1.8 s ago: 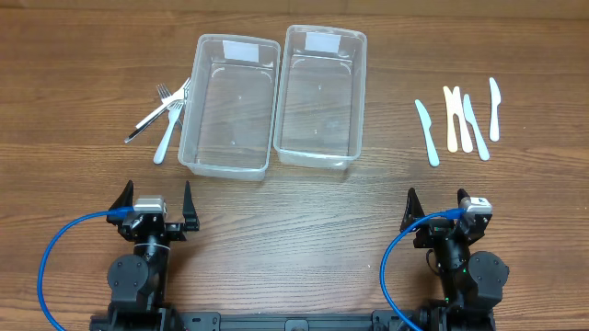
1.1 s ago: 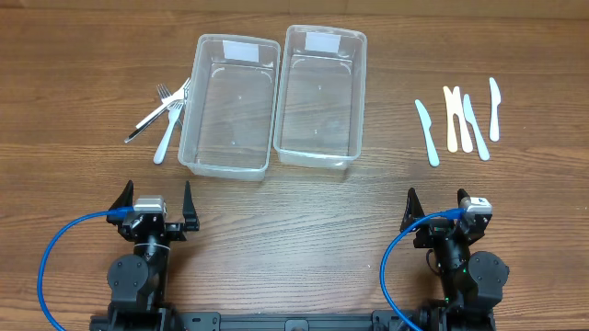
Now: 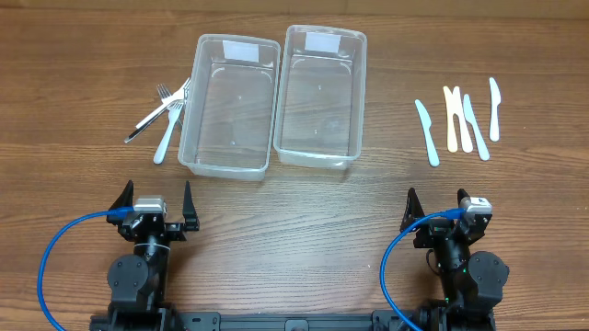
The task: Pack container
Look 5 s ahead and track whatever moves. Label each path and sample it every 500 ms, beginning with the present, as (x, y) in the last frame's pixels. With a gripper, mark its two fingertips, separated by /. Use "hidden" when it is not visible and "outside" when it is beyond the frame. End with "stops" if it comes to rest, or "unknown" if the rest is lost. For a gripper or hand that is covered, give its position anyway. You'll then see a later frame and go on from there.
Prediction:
robot's left gripper: (133, 183)/(185, 183) (134, 182)/(186, 183) (155, 183)/(204, 190) (131, 155)/(187, 158) (135, 100)/(189, 97) (111, 116)/(160, 103) (121, 126)/(163, 123) (150, 124)/(183, 129) (158, 127)/(177, 131) (161, 121)/(178, 124) (161, 121)/(178, 125)
robot's right gripper: (410, 192)/(457, 191) (403, 194)/(449, 190) (387, 201)/(423, 192) (406, 173)/(444, 180) (413, 147)/(453, 164) (404, 157)/(442, 176) stops

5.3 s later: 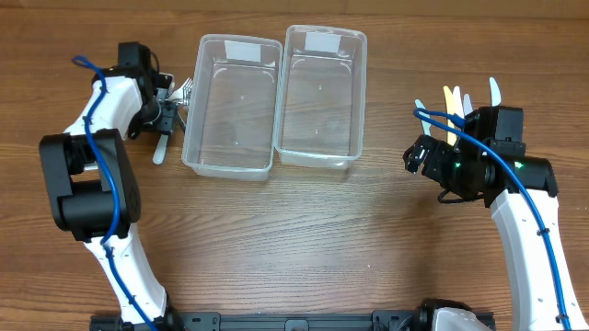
light blue plastic fork: (166, 132) (161, 133) (161, 132) (154, 118) (185, 116) (216, 115) (247, 113) stops
robot's left gripper: (149, 126)/(169, 129) (157, 126)/(170, 127) (164, 126)/(165, 126) (157, 108)/(158, 108) (199, 50)/(200, 50) (237, 83)/(254, 88) (192, 68)/(211, 79) (154, 84)/(167, 95) (154, 110)/(166, 121) (156, 108)/(167, 119) (160, 120)/(169, 130)

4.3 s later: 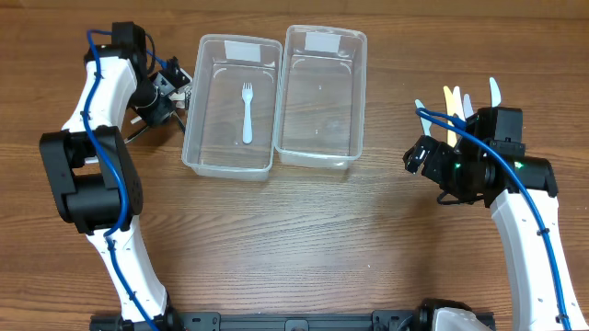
metal fork: (156, 117) (158, 120) (160, 124) (160, 118) (158, 80) (232, 102) (258, 111) stops
white plastic fork: (163, 104) (164, 104) (164, 105) (165, 106) (165, 109) hidden (165, 109) (165, 109) (165, 109) (168, 111) (164, 72)
robot's left gripper: (155, 109)/(166, 121) (158, 117)/(169, 127) (162, 125)/(162, 125) (162, 133)/(162, 133) (159, 72)/(159, 73) (252, 82)/(253, 82) (218, 73)/(253, 74) (124, 68)/(165, 79) (149, 113)/(167, 126) (156, 121)/(162, 125) (156, 126)/(156, 127)

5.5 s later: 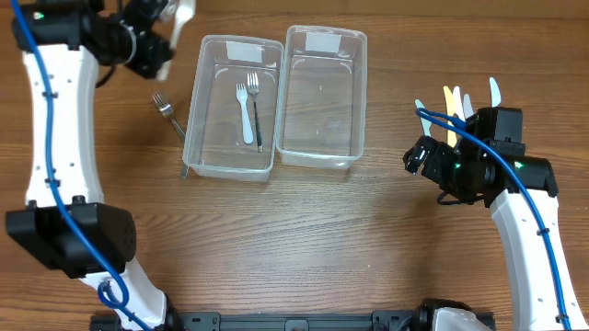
white plastic fork: (176, 39) (246, 81) (249, 106) stops
metal fork: (178, 127) (178, 127) (178, 127) (178, 127) (177, 128) (174, 133) (170, 138) (164, 129) (154, 92) (180, 60) (226, 66)
robot's left gripper: (172, 53)/(172, 53) (249, 97)/(255, 98) (200, 81)/(234, 79) (143, 113)/(174, 93) (156, 132)/(177, 111) (156, 135)/(178, 118) (166, 138)/(172, 134) (167, 148)/(168, 148) (142, 72)/(143, 71) (188, 57)/(189, 57) (216, 74)/(245, 78)

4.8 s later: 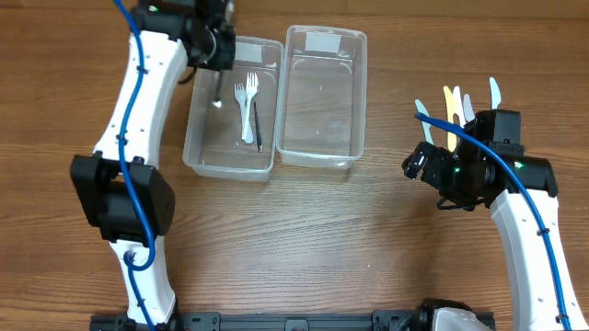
clear plastic container: (235, 108) (235, 108) (235, 108) (244, 108) stops
clear plastic container: (322, 97) (322, 97) (322, 97) (331, 97) stops
metal fork: (223, 60) (230, 75) (238, 90) (247, 96) stops
metal fork: hidden hidden hidden (195, 124) (195, 124) (193, 123) (189, 124) (174, 128) (159, 106) (196, 87) (244, 84)
robot's left gripper: (221, 59)/(230, 60) (204, 60)/(239, 64) (130, 77)/(158, 72) (173, 113)/(198, 111) (177, 123)/(200, 122) (174, 123)/(196, 124) (168, 130)/(191, 130) (171, 136)/(171, 136) (162, 118)/(162, 118) (178, 53)/(178, 53) (241, 83)/(244, 83)

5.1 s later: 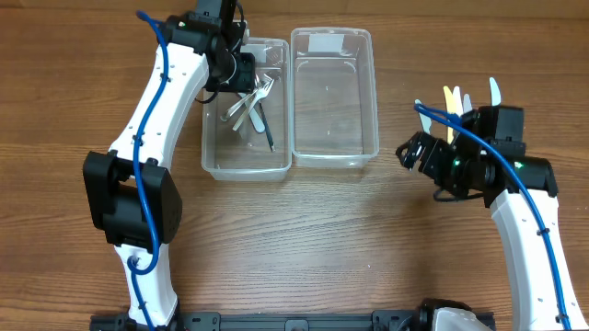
clear plastic container: (247, 109) (247, 109) (243, 108) (224, 105) (224, 105) (224, 105) (226, 106) stops
clear plastic container: (334, 97) (334, 97) (331, 98) (314, 98) (314, 98) (314, 98) (315, 99) (316, 99) stops
light blue plastic fork: (248, 104) (248, 104) (246, 103) (235, 101) stops
metal fork: (263, 112) (263, 112) (260, 112) (245, 112) stops
metal fork: (249, 97) (249, 97) (247, 96) (236, 95) (236, 95) (236, 95) (237, 95) stops
metal fork: (247, 103) (256, 113) (260, 121) (245, 122) (245, 122) (245, 122) (247, 123) stops
robot's left gripper: (231, 83)/(254, 83) (233, 75)/(256, 74) (161, 30)/(197, 24) (135, 40)/(183, 32) (110, 56)/(152, 50) (149, 109)/(176, 105) (181, 108)/(206, 103) (166, 102)/(191, 98) (164, 107)/(190, 104) (203, 113)/(228, 110) (213, 109)/(234, 105)
robot's right gripper: (398, 151)/(433, 171) (409, 115)/(429, 125) (383, 127)/(388, 131) (360, 133)/(364, 135) (390, 106)/(399, 111) (396, 113)/(406, 119) (397, 113)/(408, 119) (396, 116)/(408, 123) stops

